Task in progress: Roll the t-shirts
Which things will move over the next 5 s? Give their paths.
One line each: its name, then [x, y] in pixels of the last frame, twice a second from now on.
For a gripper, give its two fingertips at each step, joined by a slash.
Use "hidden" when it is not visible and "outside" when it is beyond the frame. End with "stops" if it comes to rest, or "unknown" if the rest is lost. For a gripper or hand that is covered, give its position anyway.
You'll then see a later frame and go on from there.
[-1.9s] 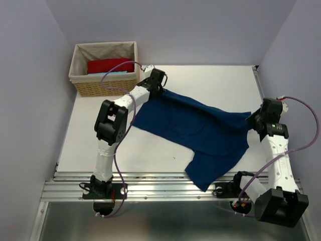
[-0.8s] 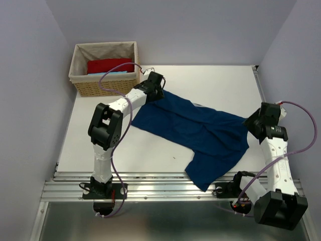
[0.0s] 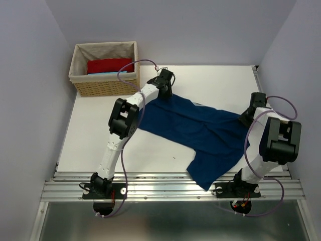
dark blue t-shirt: [199, 131] [201, 128] [203, 124] stops
robot's left gripper: [164, 96]/[169, 96] [165, 95]/[171, 94] [163, 81]/[169, 80] [160, 91]/[167, 90] stops
robot's right gripper: [241, 122]/[244, 125] [244, 105]/[250, 111] [236, 124]/[242, 131] [232, 132]/[236, 138] [233, 136]/[233, 136] [231, 133]/[235, 138] [234, 132]/[236, 134] [237, 133]/[238, 134] [240, 128]/[240, 128] [239, 127]/[239, 127] [239, 128]/[241, 129]

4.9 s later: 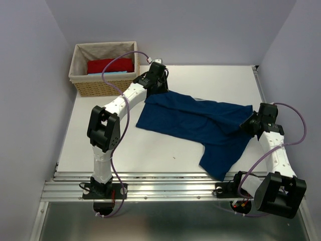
dark blue t-shirt: [203, 124] [203, 124] [203, 124] [203, 124] [203, 124] [203, 124] [203, 124] [203, 124] [204, 124] [207, 117] [209, 112]
robot's left gripper: [160, 91]/[167, 90] [160, 91]/[167, 90] [159, 90]/[166, 90] [159, 91]/[166, 90] [159, 91]/[166, 90] [159, 91]/[166, 90] [159, 91]/[166, 90] [164, 95]/[171, 95] [168, 98]/[174, 98] [167, 92]/[173, 92] [165, 86]/[171, 85]
robot's right gripper: [239, 127]/[239, 127] [235, 125]/[239, 128] [217, 131]/[221, 132] [221, 129]/[225, 130] [224, 129]/[224, 129] [223, 126]/[223, 126] [219, 130]/[222, 130] [236, 119]/[238, 120] [240, 115]/[242, 116] [245, 106]/[247, 108] [245, 99]/[248, 102]

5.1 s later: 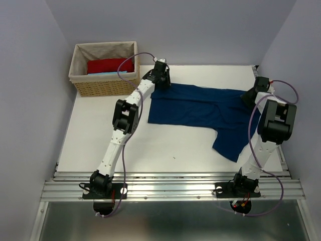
robot's left gripper: [165, 86]/[170, 85] [168, 77]/[175, 77] [155, 100]/[162, 100] [154, 100]/[161, 100] [154, 99]/[161, 99] [154, 99]/[161, 99] [154, 99]/[161, 99] [154, 100]/[161, 99] [153, 100]/[160, 100] [143, 118]/[154, 116] [145, 121]/[153, 118]
robot's right gripper: [243, 101]/[247, 106] [245, 109]/[252, 117] [238, 121]/[243, 127] [238, 117]/[243, 123] [237, 118]/[241, 124] [240, 119]/[241, 120] [240, 117]/[240, 117] [238, 122]/[238, 122] [243, 115]/[248, 122] [243, 122]/[251, 131] [241, 128]/[249, 138]

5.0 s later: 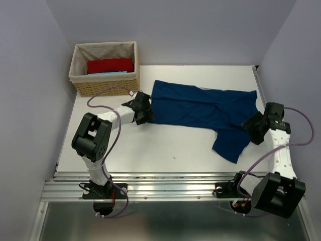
dark blue t-shirt: [209, 112] [209, 112] [209, 112] [210, 112] [209, 110] [208, 107] [208, 104] [207, 104] [208, 108] [209, 111] [209, 111]
robot's left gripper: [145, 122]/[154, 119] [151, 121]/[151, 121] [151, 120]/[151, 120] [151, 119]/[151, 119] [151, 113]/[151, 113] [153, 103]/[153, 103] [152, 99]/[152, 99] [153, 99]/[153, 99] [147, 111]/[147, 111] [142, 112]/[150, 110] [142, 122]/[150, 120]
robot's right gripper: [240, 128]/[249, 138] [233, 142]/[239, 154] [229, 156]/[233, 163] [234, 156]/[234, 156] [238, 143]/[238, 143] [243, 129]/[243, 129] [247, 112]/[247, 112] [247, 105]/[247, 105] [242, 128]/[242, 129] [240, 136]/[245, 143] [237, 138]/[241, 144]

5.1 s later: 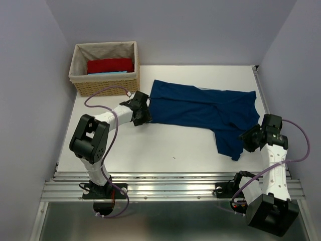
robot's left gripper: [142, 123]/[150, 121] [149, 117]/[149, 117] [147, 117]/[147, 117] [147, 112]/[147, 112] [148, 108]/[148, 108] [148, 99]/[148, 99] [147, 102]/[152, 100] [148, 107]/[149, 107] [153, 101]/[155, 101] [154, 101]/[158, 100] [153, 108]/[158, 106]
robot's right gripper: [237, 138]/[240, 144] [230, 147]/[235, 154] [231, 152]/[234, 157] [233, 154]/[233, 154] [242, 138]/[242, 138] [245, 131]/[245, 131] [244, 129]/[244, 129] stops

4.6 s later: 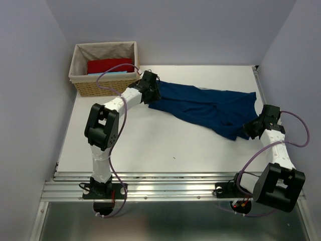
robot's left gripper: [152, 101]/[159, 99] [153, 107]/[158, 105] [155, 107]/[159, 105] [157, 106]/[158, 106] [156, 105]/[156, 105] [151, 103]/[155, 102] [146, 105]/[152, 102] [150, 105]/[153, 104] [150, 102]/[150, 102] [147, 112]/[147, 112] [141, 121]/[148, 119]

